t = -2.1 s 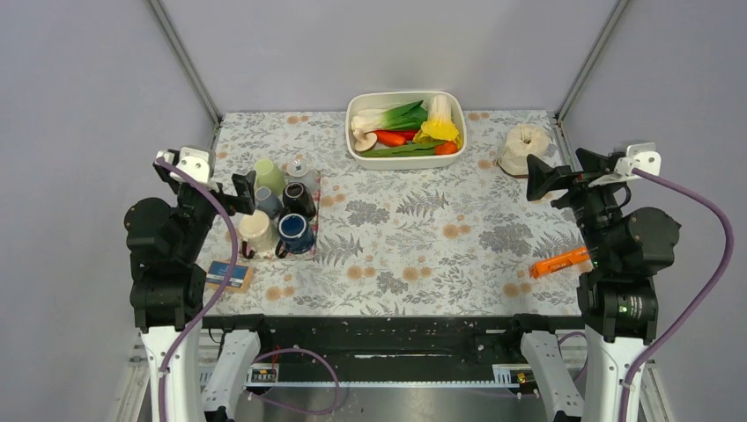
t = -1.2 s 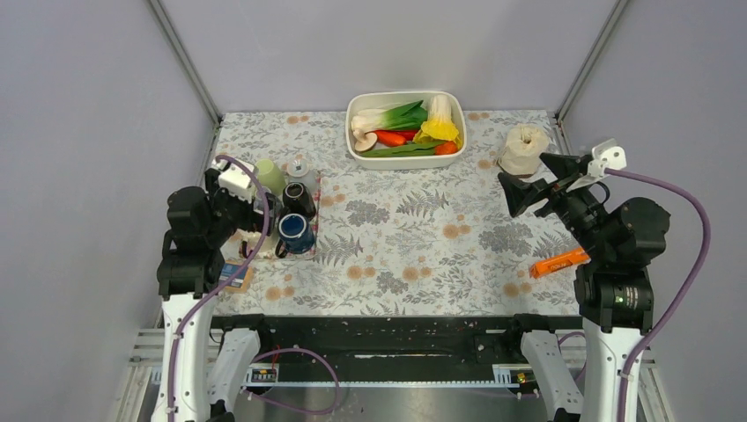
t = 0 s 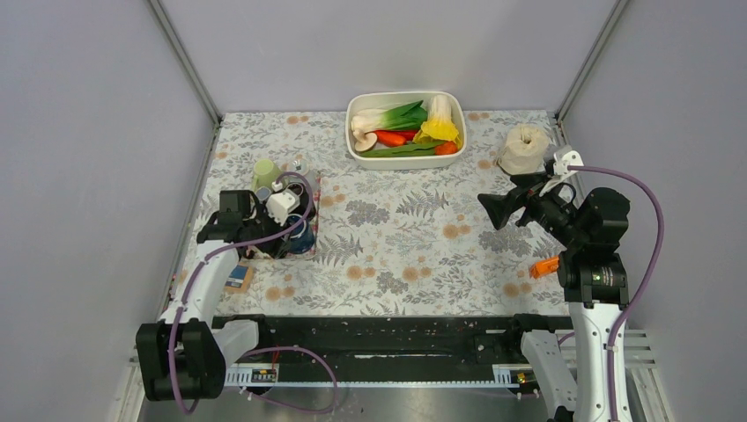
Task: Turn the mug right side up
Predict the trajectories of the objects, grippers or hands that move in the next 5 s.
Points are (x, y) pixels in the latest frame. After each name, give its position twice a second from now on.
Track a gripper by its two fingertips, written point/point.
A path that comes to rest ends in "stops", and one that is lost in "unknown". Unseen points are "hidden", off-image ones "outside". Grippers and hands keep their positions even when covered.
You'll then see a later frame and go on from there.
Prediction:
dark blue mug: (296, 234) (296, 234) (297, 234) (302, 223) (318, 181) (343, 125) (364, 124) (376, 136) (383, 140) (383, 140) (388, 136)
robot's left gripper: (278, 234)/(290, 245) (280, 240)/(288, 247) (282, 242)/(285, 244) (285, 235)/(289, 238) (301, 195)/(304, 197) (340, 145)/(341, 146) (362, 143)/(362, 143) (374, 157)/(374, 157) (380, 162)/(380, 162) (382, 162)/(382, 162) (386, 164)/(385, 167)
robot's right gripper: (480, 193)/(511, 176) (479, 193)/(510, 175) (480, 193)/(511, 175) (477, 195)/(507, 177) (469, 184)/(492, 167) (459, 151)/(469, 145) (403, 164)/(409, 158) (387, 166)/(393, 164) (384, 166)/(387, 166) (385, 166)/(386, 166) (392, 160)/(393, 160)

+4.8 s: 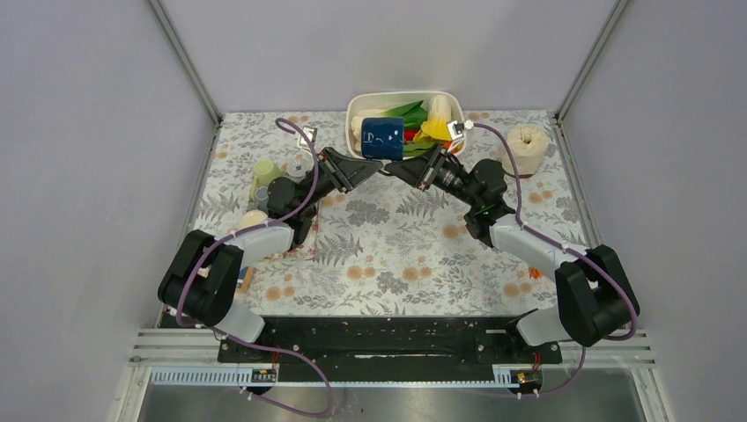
dark blue mug: (383, 140) (400, 128) (432, 141) (456, 170) (462, 188) (470, 191) stops
robot's left gripper: (383, 162)/(383, 163) (386, 166)/(385, 171) (360, 160)/(368, 166) (304, 151)/(327, 160) (277, 194)/(304, 205) (273, 196)/(301, 210) (274, 197)/(301, 210) (274, 198)/(301, 211) (273, 202)/(299, 216) (277, 204)/(298, 217) (283, 207)/(295, 215)
robot's right gripper: (387, 164)/(388, 164) (406, 153)/(409, 152) (441, 159)/(446, 156) (466, 196)/(471, 193) (479, 207)/(484, 204) (485, 206)/(490, 204) (482, 206)/(486, 204) (477, 203)/(490, 198) (477, 190)/(506, 176) (469, 186)/(499, 171) (455, 204)/(482, 187)

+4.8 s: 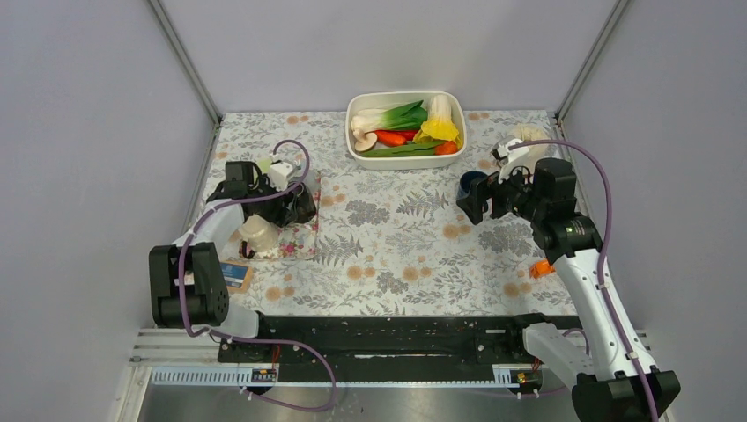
black mug with cream interior: (299, 200) (299, 200) (299, 200) (303, 194) (331, 154) (366, 130) (384, 130) (389, 133) (392, 135) stops
robot's left gripper: (282, 207)/(296, 216) (285, 208)/(293, 213) (288, 212)/(291, 214) (291, 210)/(294, 212) (316, 169)/(319, 170) (364, 137)/(364, 138) (383, 149)/(382, 149) (391, 156)/(391, 156) (394, 157)/(394, 157) (396, 157)/(395, 158) (406, 167)/(403, 174)
robot's right gripper: (457, 201)/(485, 185) (454, 206)/(480, 188) (454, 207)/(480, 189) (452, 208)/(477, 190) (441, 205)/(462, 188) (427, 168)/(438, 161) (399, 167)/(403, 161) (398, 161)/(400, 158) (399, 160)/(399, 159) (399, 160)/(399, 160) (405, 160)/(406, 159)

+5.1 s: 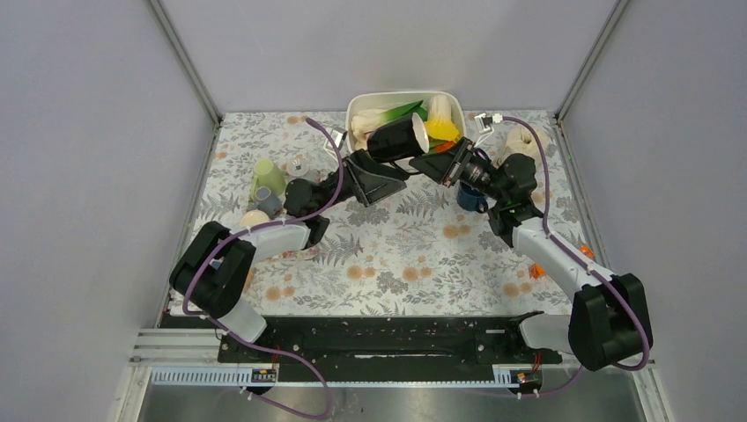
black mug with cream interior: (398, 139) (407, 139) (421, 135) (429, 156) (426, 181) (425, 190) stops
robot's left gripper: (408, 173)/(405, 181) (404, 175)/(403, 186) (385, 170)/(390, 182) (333, 161)/(353, 176) (290, 189)/(316, 206) (279, 196)/(306, 215) (277, 197)/(304, 215) (277, 197)/(304, 215) (277, 197)/(303, 215) (275, 197)/(302, 214) (273, 193)/(300, 208)
robot's right gripper: (410, 160)/(411, 159) (417, 159)/(419, 157) (430, 156)/(433, 154) (440, 174)/(444, 172) (432, 193)/(437, 191) (431, 199)/(436, 197) (427, 199)/(432, 197) (425, 198)/(430, 196) (419, 197)/(432, 192) (421, 181)/(451, 167) (427, 180)/(458, 160)

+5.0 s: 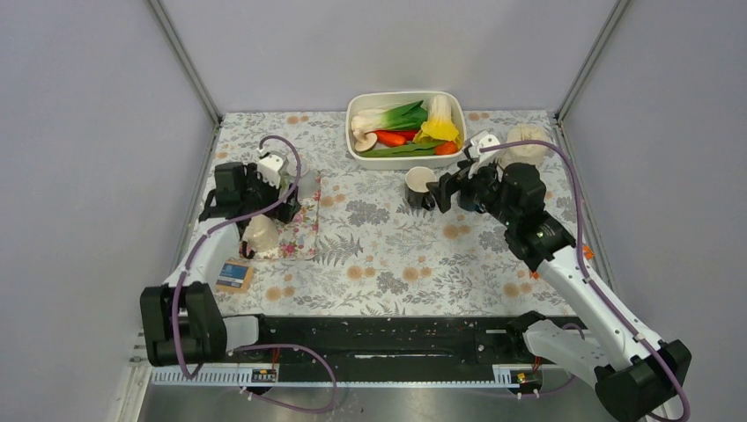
pale grey mug: (301, 176) (301, 176) (301, 176) (301, 176) (301, 176) (302, 177) (312, 170) (336, 147) (353, 141) (360, 139) (370, 143)
robot's left gripper: (274, 192)/(300, 206) (277, 158)/(302, 170) (293, 158)/(316, 173) (289, 159)/(312, 173) (288, 168)/(312, 180) (292, 172)/(309, 180) (298, 156)/(316, 163) (320, 132)/(336, 133) (342, 140)/(347, 134) (357, 145)/(356, 141) (364, 144)/(363, 141)
robot's right gripper: (427, 183)/(457, 163) (425, 190)/(453, 169) (424, 195)/(451, 173) (423, 198)/(449, 176) (423, 200)/(448, 177) (424, 198)/(449, 176) (422, 199)/(447, 177) (413, 204)/(435, 184) (388, 191)/(403, 180) (380, 172)/(390, 168) (379, 167)/(386, 163)

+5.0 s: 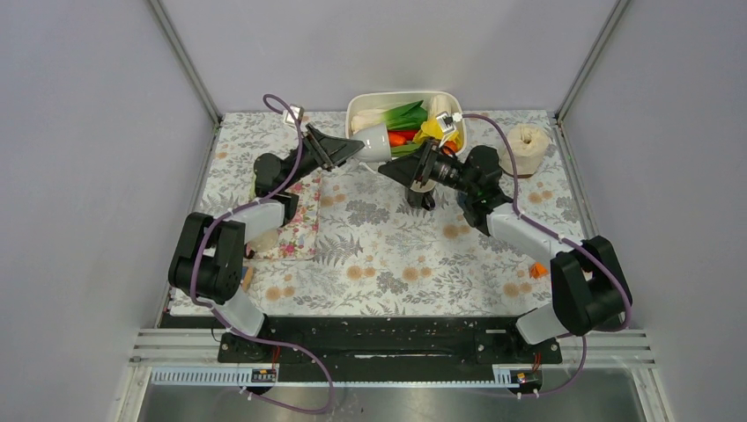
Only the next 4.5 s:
pale grey mug: (371, 143) (373, 145) (373, 145) (375, 157) (371, 171) (361, 180) (356, 187) stops
robot's left gripper: (365, 144)/(363, 141) (366, 144)/(365, 142) (366, 145)/(366, 144) (324, 135)/(329, 130) (274, 142)/(286, 137) (250, 179)/(268, 176) (249, 183)/(269, 182) stops
robot's right gripper: (379, 167)/(386, 163) (377, 167)/(380, 165) (379, 167)/(380, 166) (386, 166)/(389, 165) (381, 179)/(385, 177) (369, 185)/(373, 183) (363, 194)/(368, 192) (362, 198)/(366, 195) (363, 203)/(368, 200) (364, 207)/(374, 200)

